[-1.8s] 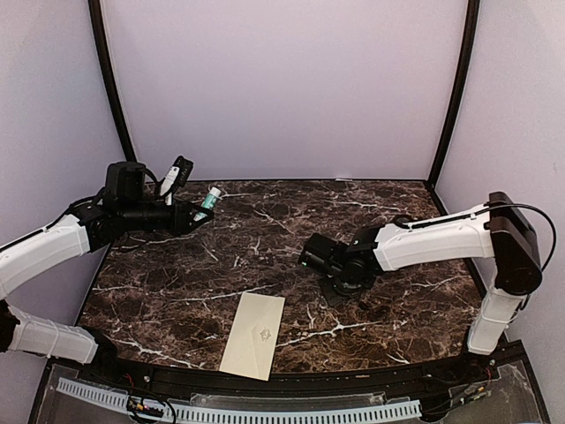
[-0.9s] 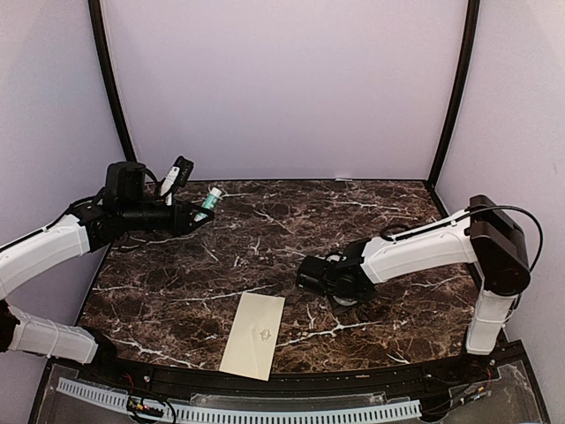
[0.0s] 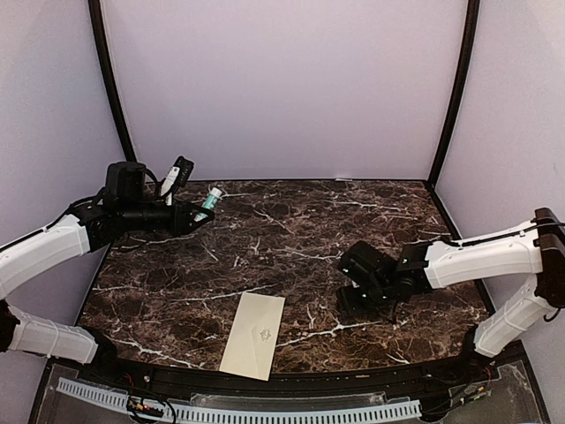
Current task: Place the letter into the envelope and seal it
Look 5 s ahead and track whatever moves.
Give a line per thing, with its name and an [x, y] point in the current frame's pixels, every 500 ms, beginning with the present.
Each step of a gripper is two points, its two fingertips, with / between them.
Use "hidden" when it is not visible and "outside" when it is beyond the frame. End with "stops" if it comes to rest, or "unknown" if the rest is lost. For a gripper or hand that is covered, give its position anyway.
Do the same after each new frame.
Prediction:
robot's right gripper: [338, 306]/[361, 300] [345, 304]/[360, 302] [347, 304]/[360, 303] [349, 302]/[358, 301] [352, 293]/[359, 292] [355, 293]/[362, 290] [347, 298]/[362, 290] [341, 300]/[362, 292] [360, 304]/[382, 306] [357, 295]/[374, 306] [360, 300]/[376, 310]

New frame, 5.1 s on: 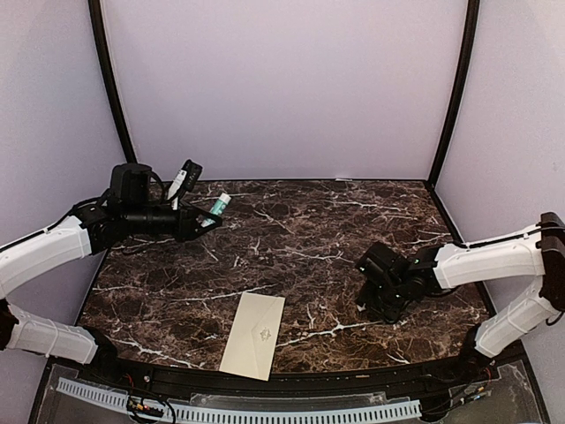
small white cap: [362, 307] hidden hidden hidden hidden hidden hidden hidden [314, 306] hidden hidden
robot's right gripper: [360, 300]/[376, 310] [357, 299]/[371, 307] [356, 297]/[366, 301] [351, 287]/[360, 290] [331, 280]/[340, 279] [322, 298]/[330, 295] [314, 310]/[333, 302] [312, 304]/[342, 295] [315, 297]/[336, 294] [311, 305]/[328, 303] [309, 305]/[321, 304]

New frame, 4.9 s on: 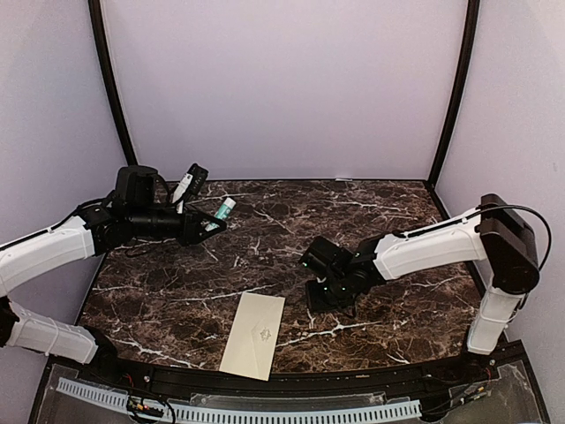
green and white glue stick: [220, 215] [220, 215] [221, 215] [224, 220] [227, 223] [227, 223] [227, 223] [231, 229] [238, 240] [244, 258] [247, 281]
small white cap: hidden [313, 303] [299, 298] [297, 305] [299, 315] [299, 315] [300, 315] [301, 313] [293, 306] [283, 304] [273, 306]
robot's left gripper: [221, 223]/[225, 226] [221, 224]/[225, 227] [222, 224]/[226, 227] [227, 230]/[230, 233] [227, 231]/[231, 235] [227, 231]/[231, 235] [227, 231]/[231, 235] [227, 231]/[231, 235] [231, 235]/[234, 239] [247, 272]/[250, 274] [250, 293]/[253, 293]
robot's right gripper: [308, 305]/[322, 304] [310, 305]/[318, 304] [294, 298]/[299, 298] [287, 298]/[289, 298] [295, 317]/[299, 318] [296, 320]/[304, 321] [294, 316]/[307, 317] [300, 317]/[310, 317] [287, 319]/[305, 318] [282, 303]/[298, 305] [266, 308]/[280, 312]

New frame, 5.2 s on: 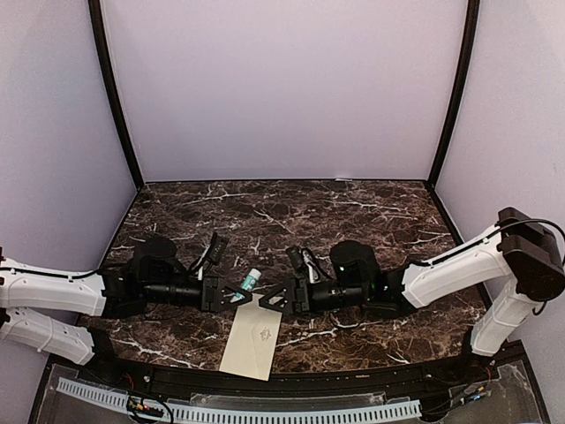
green and white glue stick: [245, 286] [248, 289] [245, 283] [231, 258] [218, 237] [232, 265] [253, 294] [271, 306] [282, 308] [286, 295] [290, 283]
small white cap: [268, 302] [265, 323] [268, 339] [283, 348] [295, 356] stops
robot's left gripper: [248, 297]/[251, 297] [250, 297]/[252, 298] [251, 302]/[254, 302] [238, 290]/[243, 290] [218, 245]/[223, 246] [223, 257]/[227, 260] [250, 296]/[253, 299] [274, 324]/[275, 328] [283, 327]/[284, 332] [283, 328]/[284, 333] [278, 291]/[282, 295]
robot's right gripper: [260, 304]/[274, 308] [256, 303]/[269, 308] [254, 303]/[267, 307] [273, 305]/[290, 306] [298, 345]/[314, 340] [301, 351]/[316, 347] [302, 322]/[322, 318] [302, 300]/[311, 295] [293, 311]/[294, 308] [292, 315]/[292, 314] [308, 280]/[308, 279]

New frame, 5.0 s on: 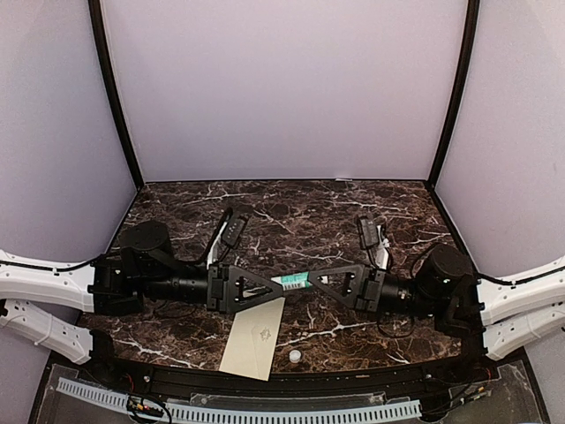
green and white glue stick: [290, 282] [292, 277] [293, 273] [293, 274] [294, 276] [292, 280] [279, 302] [271, 329] [282, 346] stops
robot's left gripper: [279, 289]/[281, 292] [280, 271]/[279, 266] [285, 276]/[286, 271] [288, 278]/[289, 275] [290, 281]/[292, 276] [292, 279]/[293, 276] [274, 297]/[278, 296] [262, 340]/[269, 343] [279, 342]/[286, 345] [286, 344]/[294, 347] [282, 346]/[289, 350]
robot's right gripper: [309, 276]/[308, 276] [307, 265]/[307, 265] [303, 267]/[303, 267] [303, 269]/[303, 269] [303, 272]/[303, 271] [305, 274]/[305, 274] [316, 272]/[325, 271] [327, 285]/[350, 289] [327, 292]/[351, 296] [328, 294]/[352, 298] [331, 296]/[354, 300]

